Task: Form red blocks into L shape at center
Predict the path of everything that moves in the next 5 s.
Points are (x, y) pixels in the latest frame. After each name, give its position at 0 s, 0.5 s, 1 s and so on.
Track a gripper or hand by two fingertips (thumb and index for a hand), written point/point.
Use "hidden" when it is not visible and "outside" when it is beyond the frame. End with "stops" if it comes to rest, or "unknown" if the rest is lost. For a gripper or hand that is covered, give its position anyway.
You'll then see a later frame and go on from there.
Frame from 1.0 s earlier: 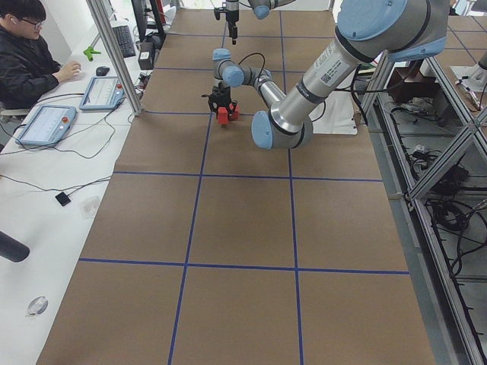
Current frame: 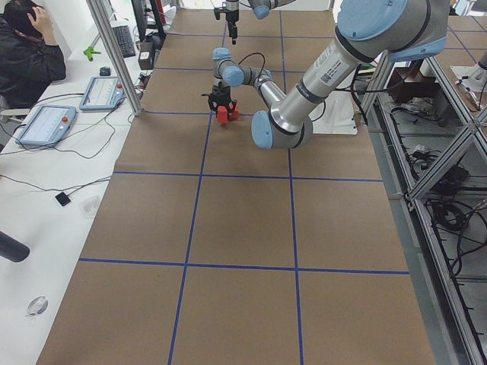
person's hand: (30, 17)/(34, 8) (47, 23)/(53, 16) (64, 30)/(71, 25) (81, 37)/(90, 34) (84, 41)/(90, 39) (86, 46)/(91, 44) (87, 48)/(92, 46) (87, 49)/(93, 48) (87, 49)/(93, 49) (86, 48)/(92, 49) (84, 45)/(89, 46)
robot's left gripper: (228, 119)/(218, 117) (228, 119)/(218, 118) (228, 119)/(218, 118) (227, 119)/(218, 118) (227, 118)/(218, 117) (231, 118)/(215, 116) (230, 118)/(213, 116) (226, 116)/(209, 113) (226, 131)/(212, 122) (223, 154)/(217, 140) (203, 189)/(208, 171)
robot's right gripper: (234, 44)/(231, 37) (234, 44)/(231, 38) (234, 44)/(231, 38) (234, 44)/(231, 38) (234, 44)/(231, 38) (234, 44)/(230, 38) (233, 44)/(230, 37) (230, 43)/(227, 36) (228, 42)/(225, 35) (223, 40)/(222, 32) (220, 25)/(220, 18)

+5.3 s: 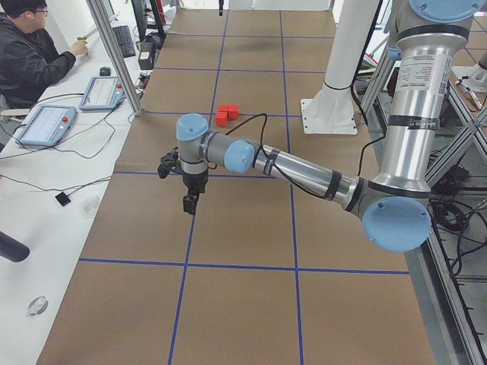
green-handled reacher stick: (96, 30) (95, 30) (92, 30) (88, 30) (89, 34) (91, 39) stops
person's hand: (82, 43)/(87, 44) (82, 43)/(86, 44) (79, 45)/(83, 46) (75, 47)/(80, 48) (73, 54)/(77, 55) (70, 62)/(74, 63) (69, 65)/(73, 66) stops
robot's left gripper: (192, 214)/(202, 194) (202, 249)/(211, 227) (204, 254)/(212, 229) (206, 257)/(214, 231) (206, 257)/(214, 231) (206, 257)/(214, 231) (206, 259)/(214, 233) (207, 260)/(215, 234) (205, 266)/(213, 240) (203, 265)/(211, 239) (201, 258)/(210, 232)
robot's right gripper: (222, 15)/(222, 9) (231, 6)/(232, 1) (233, 6)/(234, 1) (234, 6)/(235, 1) (236, 5)/(238, 1) (240, 6)/(243, 1) stops

